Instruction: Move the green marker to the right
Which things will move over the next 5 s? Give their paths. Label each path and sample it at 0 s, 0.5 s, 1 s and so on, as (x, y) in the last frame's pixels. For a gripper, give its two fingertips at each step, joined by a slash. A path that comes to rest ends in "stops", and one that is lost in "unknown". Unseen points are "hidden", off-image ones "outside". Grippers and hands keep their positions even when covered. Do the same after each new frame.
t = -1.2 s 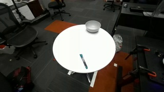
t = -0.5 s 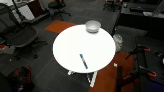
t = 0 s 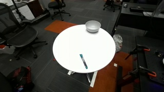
gripper: outside/(107, 5) (104, 18)/(93, 25) (98, 38)/(87, 43) (96, 49)/(84, 54) (93, 54)/(82, 59) (92, 57)/(82, 63) (91, 56)/(81, 61) (90, 55)/(80, 61) (89, 55)/(80, 60) (86, 57)/(80, 60) (84, 58)/(82, 59)

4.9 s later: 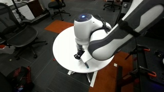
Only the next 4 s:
green marker: (84, 61) (84, 60) (87, 52) (93, 47) (97, 44) (99, 44) stops
gripper: (84, 58)/(82, 60) (83, 58)/(81, 59) (85, 50)/(83, 51) (92, 44)/(91, 45) (97, 42)/(96, 43) (98, 42)/(97, 43) (100, 40)/(95, 43) (101, 37)/(93, 41) (103, 32)/(95, 37)

